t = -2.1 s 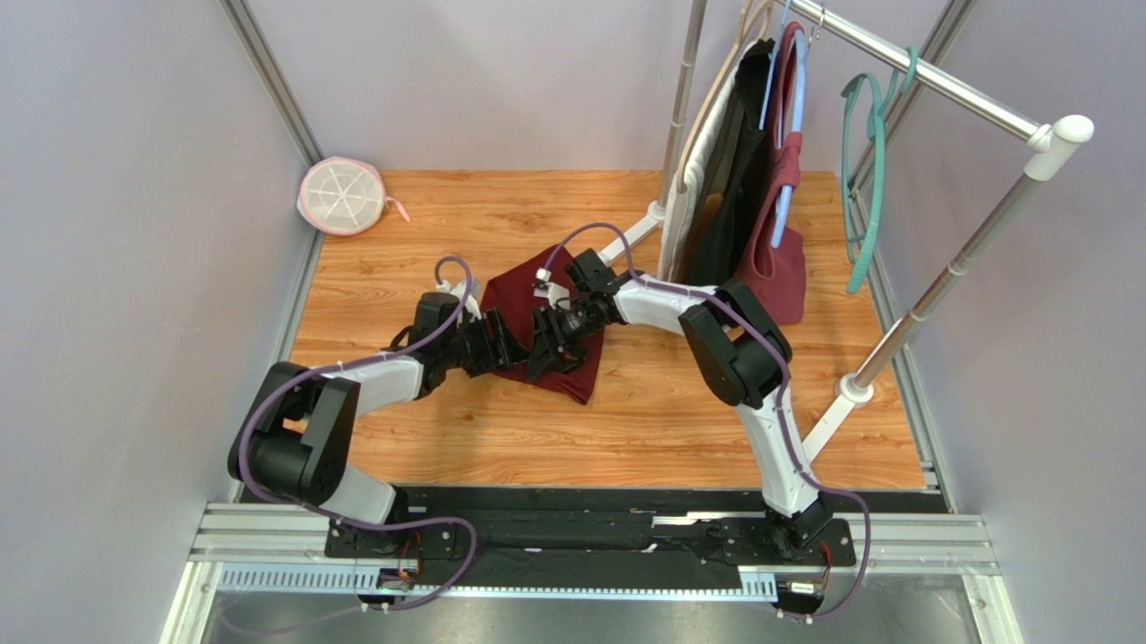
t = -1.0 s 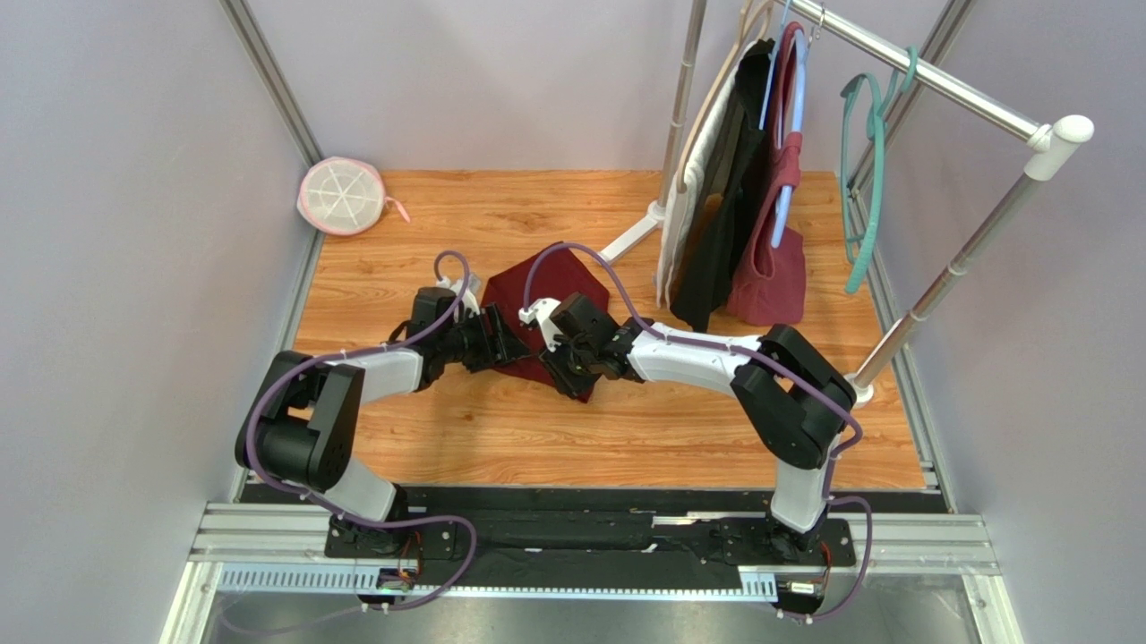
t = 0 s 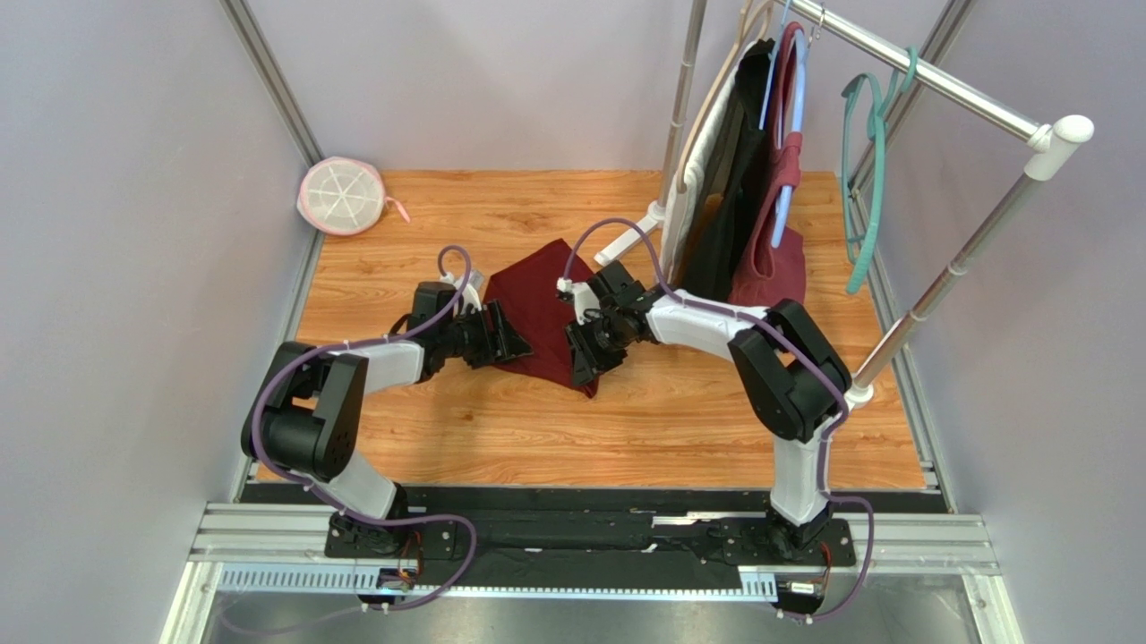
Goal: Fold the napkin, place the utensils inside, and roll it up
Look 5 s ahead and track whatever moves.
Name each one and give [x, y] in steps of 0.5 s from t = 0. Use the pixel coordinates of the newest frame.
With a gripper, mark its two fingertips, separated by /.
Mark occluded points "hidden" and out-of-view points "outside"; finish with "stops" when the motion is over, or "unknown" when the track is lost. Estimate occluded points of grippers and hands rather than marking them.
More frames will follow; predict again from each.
left gripper: [530, 351]/[508, 363] [519, 343]/[500, 362] [512, 334]/[495, 360] [510, 329]/[494, 360] [509, 329]/[492, 360] [491, 312]/[472, 342] [486, 324]/[456, 346] [483, 359]/[451, 380] [476, 365]/[446, 385] [473, 372]/[453, 386] [471, 373]/[458, 381]
right gripper: [578, 383]/[589, 381] [528, 387]/[551, 400] [506, 387]/[527, 402] [507, 385]/[516, 392] [515, 379]/[523, 385] [521, 384]/[532, 391] stops

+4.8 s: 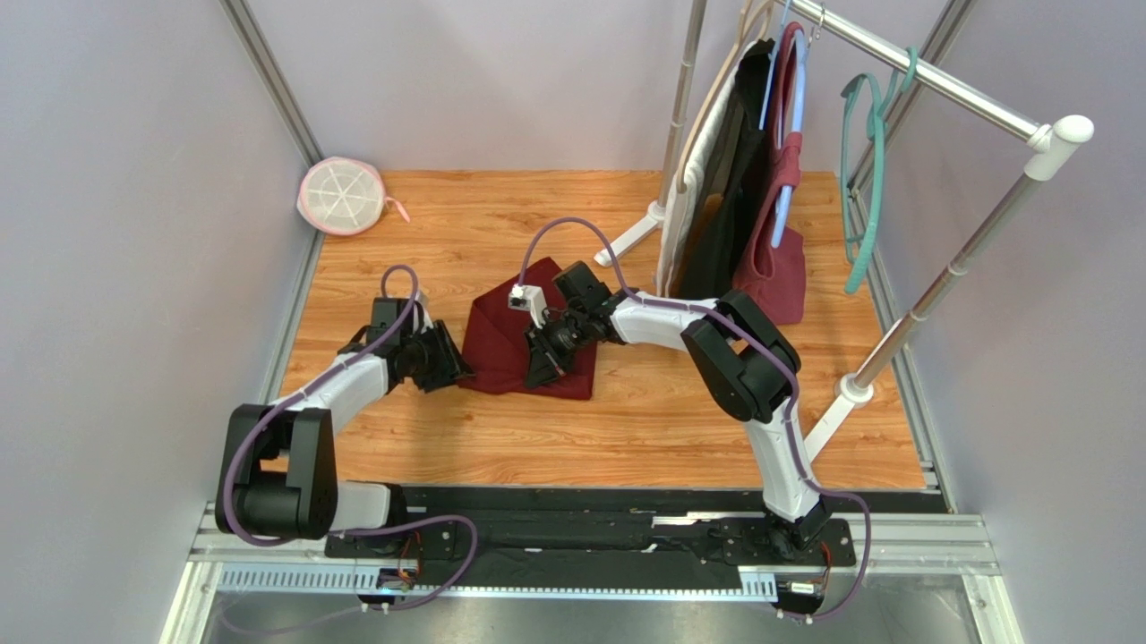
dark red napkin: [532, 334] [533, 336] [534, 336] [535, 333] [534, 333] [535, 344] [543, 351] [551, 355] [555, 357] stops
left gripper: [471, 374]/[457, 383] [470, 372]/[460, 377] [467, 370]/[460, 374] [462, 370]/[455, 374] [463, 359]/[450, 369] [464, 340]/[436, 356] [482, 347]/[453, 366] [497, 355]/[468, 374] [492, 363]/[471, 377] [489, 366]/[475, 377] [496, 377]/[483, 388]
right gripper: [528, 385]/[539, 385] [519, 387]/[539, 392] [504, 396]/[531, 407] [486, 405]/[508, 418] [493, 395]/[506, 404] [517, 393]/[532, 397] [519, 395]/[529, 397] [522, 395]/[529, 397] [526, 394]/[533, 396] [526, 394]/[534, 395] [534, 399]/[541, 401]

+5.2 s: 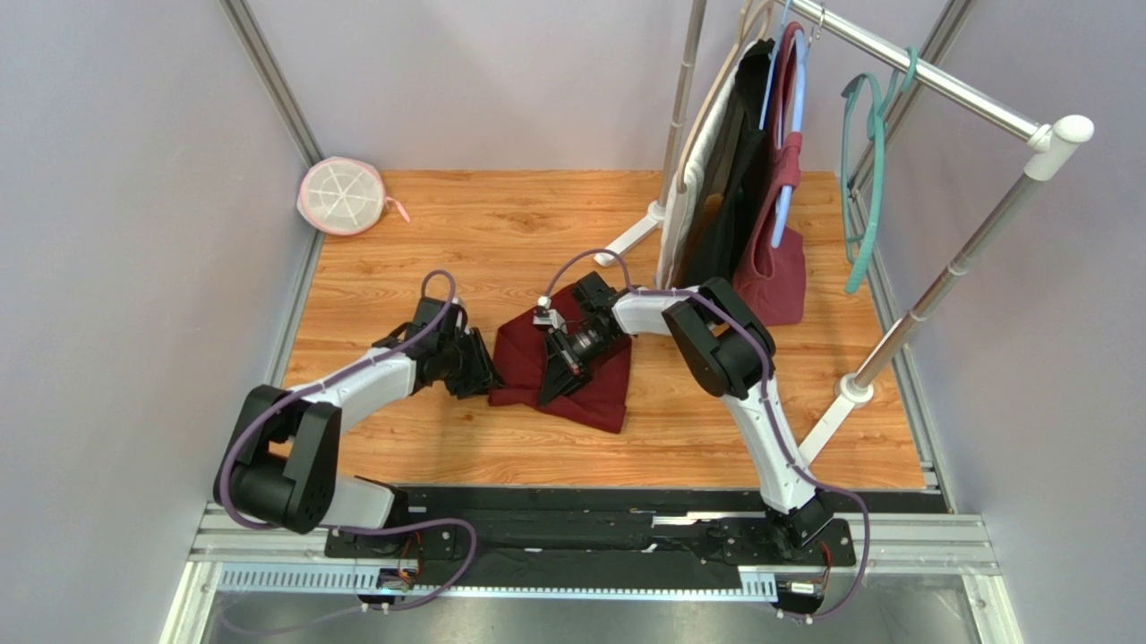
left gripper: [500, 383]/[487, 394] [504, 393]/[492, 404] [502, 393]/[495, 400] [497, 382]/[490, 388] [492, 381]/[485, 386] [491, 379]/[482, 385] [489, 366]/[472, 375] [481, 340]/[453, 355] [496, 351]/[469, 369] [491, 367]/[478, 376] [487, 365]/[480, 370]
right gripper: [537, 402]/[544, 404] [542, 407]/[549, 409] [548, 401]/[558, 402] [558, 384]/[582, 387] [534, 418]/[566, 438] [516, 418]/[536, 430] [527, 403]/[538, 411] [539, 400]/[551, 404] [532, 411]/[539, 411] [532, 411]/[539, 411] [539, 401]/[557, 395]

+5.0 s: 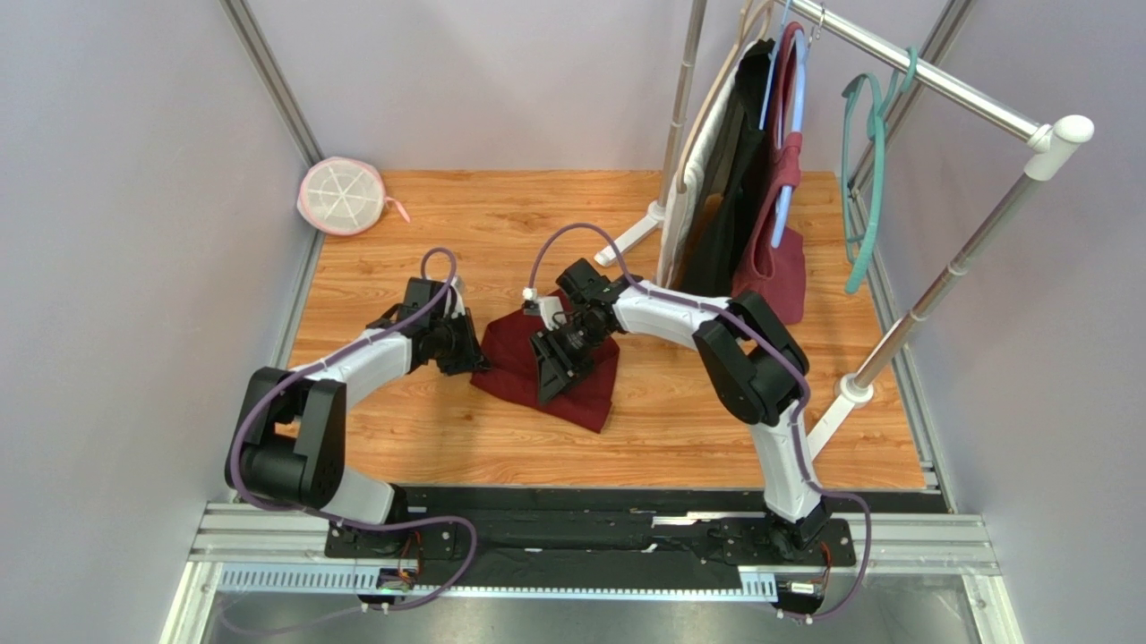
left gripper: [487, 365]/[480, 370] [485, 363]/[478, 369] [485, 363]/[478, 368] [484, 358]/[474, 365] [477, 338]/[452, 354] [480, 357]/[452, 372] [488, 361]/[466, 372] [476, 356]/[469, 361] [474, 356]/[467, 361] [473, 356]/[466, 361] [481, 338]/[464, 355]
right gripper: [539, 401]/[557, 395] [542, 397]/[569, 402] [523, 402]/[559, 425] [522, 403]/[559, 423] [538, 397]/[557, 409] [538, 407]/[548, 407] [534, 410]/[543, 409] [532, 401]/[555, 398] [508, 401]/[542, 425] [494, 406]/[535, 429] [522, 388]/[544, 403]

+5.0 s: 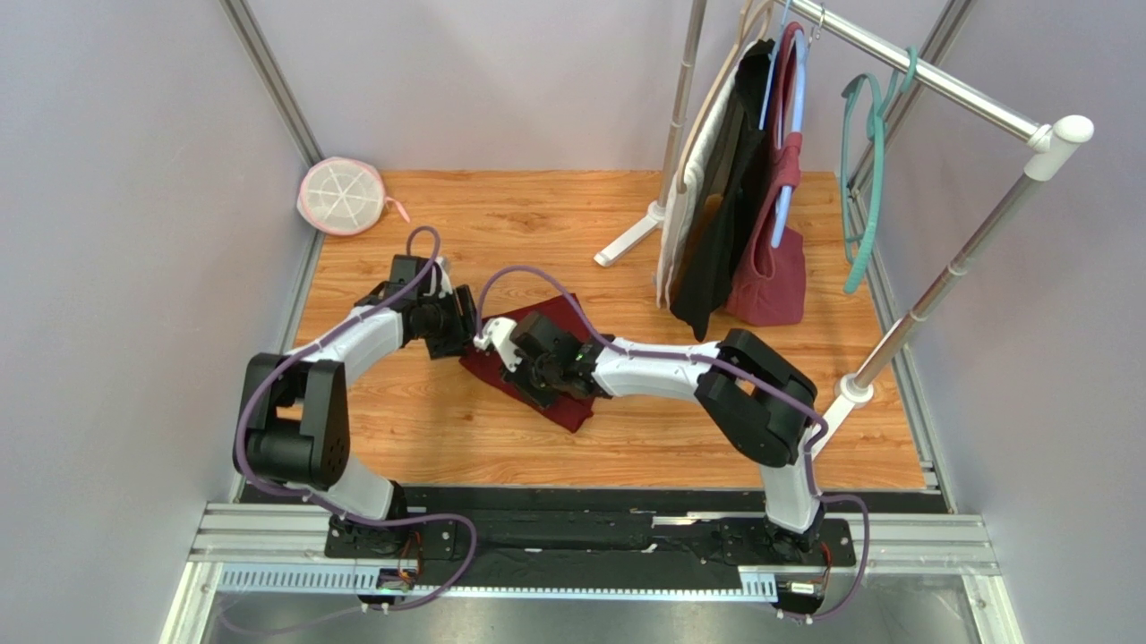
right gripper: [525, 386]/[544, 401] [530, 390]/[541, 388] [532, 386]/[539, 386] [532, 386]/[539, 386] [532, 381]/[553, 378] [504, 397]/[543, 429] [512, 387]/[546, 413] [534, 385]/[553, 396] [538, 386]/[552, 383] [534, 392]/[543, 392] [534, 389]/[550, 386]

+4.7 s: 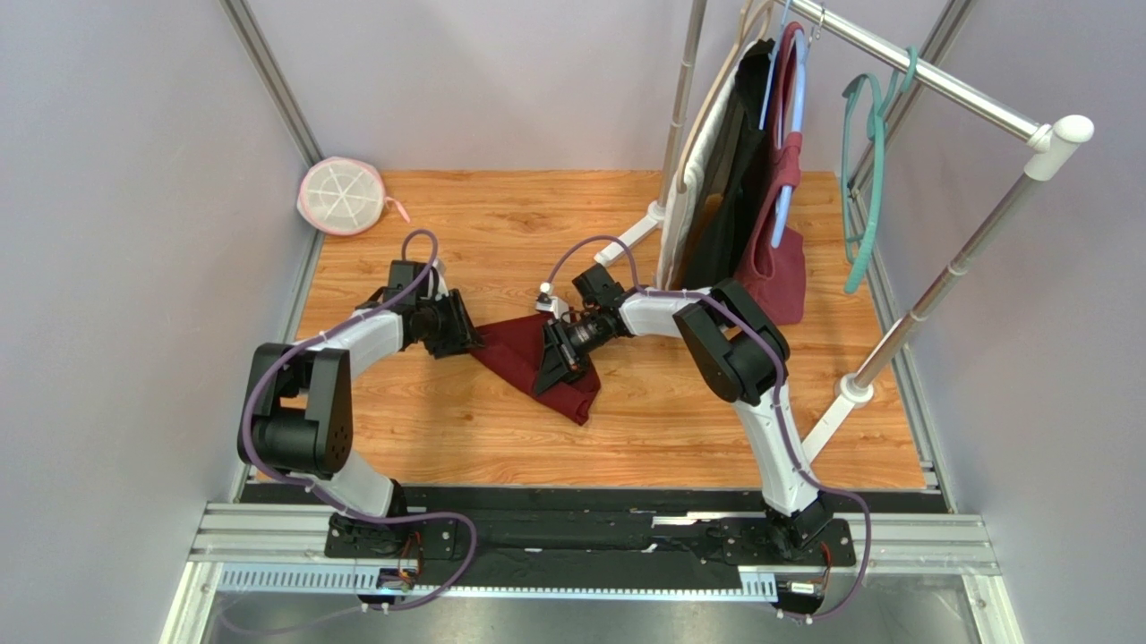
right gripper: [534, 392]/[543, 392] [534, 386]/[557, 381] [512, 392]/[543, 420] [509, 392]/[551, 420] [535, 383]/[557, 398] [538, 388]/[554, 390] [539, 390]/[551, 386] [537, 391]/[555, 386] [531, 378]/[552, 378] [479, 381]/[518, 407] [478, 383]/[503, 399]

